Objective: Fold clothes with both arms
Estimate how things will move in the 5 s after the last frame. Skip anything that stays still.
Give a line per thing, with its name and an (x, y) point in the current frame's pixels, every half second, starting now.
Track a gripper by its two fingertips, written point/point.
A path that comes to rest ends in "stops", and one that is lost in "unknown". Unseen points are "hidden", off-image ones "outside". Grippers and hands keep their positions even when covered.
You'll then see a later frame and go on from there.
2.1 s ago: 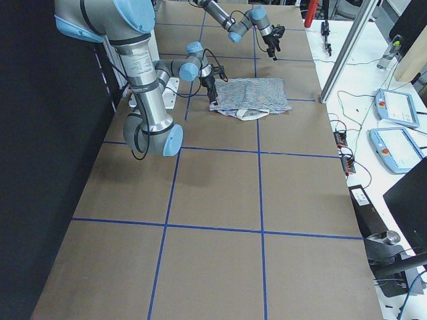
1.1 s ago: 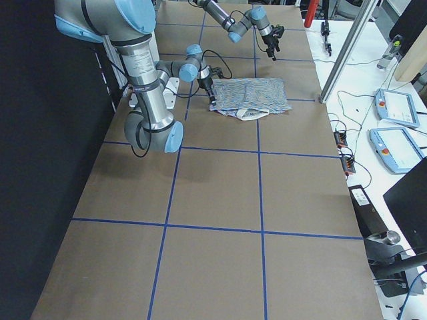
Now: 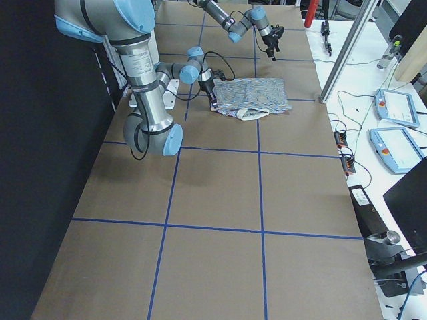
robot's right gripper: (216, 108)/(216, 108) (214, 114)/(214, 115) (209, 113)/(210, 116) (213, 102)/(215, 110) (215, 104)/(217, 110) (212, 110)/(212, 110) (213, 110)/(213, 110) (211, 115)/(211, 115) (210, 117)/(210, 117) (218, 108)/(220, 115) (234, 106)/(237, 113)

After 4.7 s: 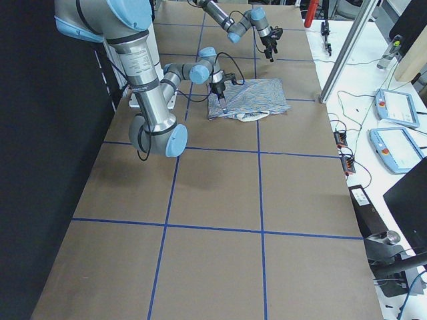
robot's left gripper: (276, 55)/(272, 63) (276, 56)/(271, 63) (275, 56)/(271, 64) (275, 56)/(271, 64) (275, 56)/(271, 64) (276, 55)/(272, 63) (277, 55)/(273, 62) (266, 57)/(263, 62) (234, 71)/(233, 74) (214, 85)/(215, 87) (209, 88)/(210, 90)
robot's right gripper: (225, 106)/(227, 113) (235, 107)/(238, 114) (237, 112)/(239, 118) (242, 121)/(246, 127) (248, 124)/(252, 131) (257, 112)/(261, 120) (264, 106)/(267, 114) (269, 99)/(272, 111) (263, 98)/(266, 112) (261, 99)/(264, 114) (260, 99)/(262, 113)

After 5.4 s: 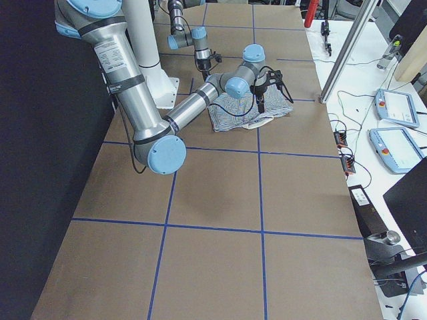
striped shirt with white collar: (246, 105) (246, 105) (246, 105) (246, 105) (246, 105) (245, 104) (243, 101) (241, 98) stops
robot's left gripper: (209, 89)/(210, 91) (209, 91)/(210, 93) (209, 92)/(211, 94) (209, 92)/(210, 94) (210, 93)/(210, 93) (211, 89)/(211, 89) (210, 83)/(210, 83) (209, 76)/(209, 76) stops
robot's right gripper: (260, 98)/(262, 112) (260, 98)/(262, 112) (260, 98)/(262, 112) (260, 98)/(262, 113) (260, 98)/(262, 113) (257, 95)/(256, 110) (241, 85)/(237, 100) (226, 88)/(220, 100) (217, 98)/(210, 107) (210, 105)/(203, 113) (210, 107)/(205, 115)

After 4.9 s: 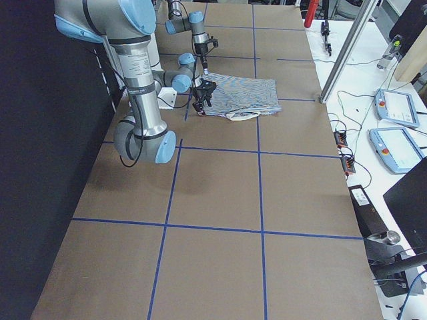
striped shirt with white collar: (240, 97) (240, 97) (240, 97) (240, 97) (240, 97) (238, 95) (233, 92) (226, 90) (220, 88) (223, 89) (227, 90)
robot's left gripper: (207, 76)/(207, 76) (207, 76)/(207, 76) (207, 76)/(207, 76) (207, 76)/(207, 76) (206, 76)/(206, 76) (206, 75)/(206, 75) (200, 59)/(200, 59) (198, 48)/(198, 48) (220, 53)/(220, 53) (240, 59)/(240, 59) (248, 66)/(248, 66)
robot's right gripper: (210, 107)/(204, 115) (210, 108)/(204, 116) (209, 109)/(204, 116) (207, 111)/(206, 112) (207, 111)/(207, 111) (208, 108)/(208, 108) (204, 94)/(204, 94) (200, 83)/(200, 83) (213, 83)/(213, 83) (234, 85)/(234, 85) (248, 93)/(248, 93)

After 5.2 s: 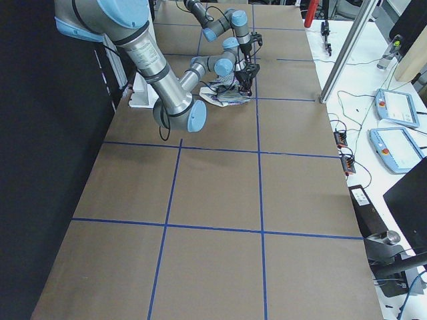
robot's left gripper: (250, 69)/(250, 69) (252, 66)/(252, 68) (256, 49)/(253, 57) stops
robot's right gripper: (250, 95)/(250, 96) (253, 91)/(250, 96) (245, 75)/(239, 85) (217, 80)/(213, 89) (206, 89)/(206, 95) (205, 88)/(205, 93) (202, 89)/(202, 93) (201, 89)/(202, 93) (202, 90)/(203, 94) (202, 89)/(203, 95) (204, 93)/(204, 94)

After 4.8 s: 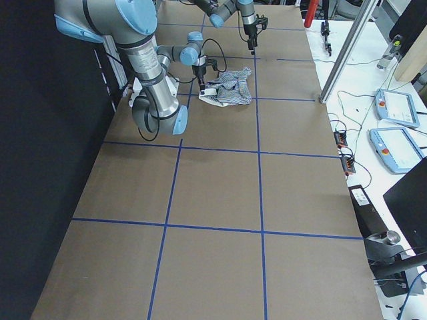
striped shirt with white collar: (229, 90) (236, 89) (242, 88) (246, 86) (251, 85) stops
robot's left gripper: (256, 48)/(253, 56) (256, 47)/(253, 55) (255, 47)/(253, 54) (255, 47)/(253, 54) (254, 47)/(253, 54) (254, 43)/(251, 51) (255, 39)/(251, 46) (256, 43)/(254, 50) (259, 61)/(259, 69) (260, 77)/(259, 87) (267, 71)/(264, 78)
robot's right gripper: (202, 92)/(203, 95) (211, 93)/(211, 93) (229, 90)/(229, 90) (244, 81)/(244, 82) (261, 82)/(261, 82) (267, 71)/(268, 73) (267, 61)/(268, 65) (275, 63)/(278, 71) (285, 83)/(292, 95) (287, 97)/(294, 110) (288, 110)/(294, 124)

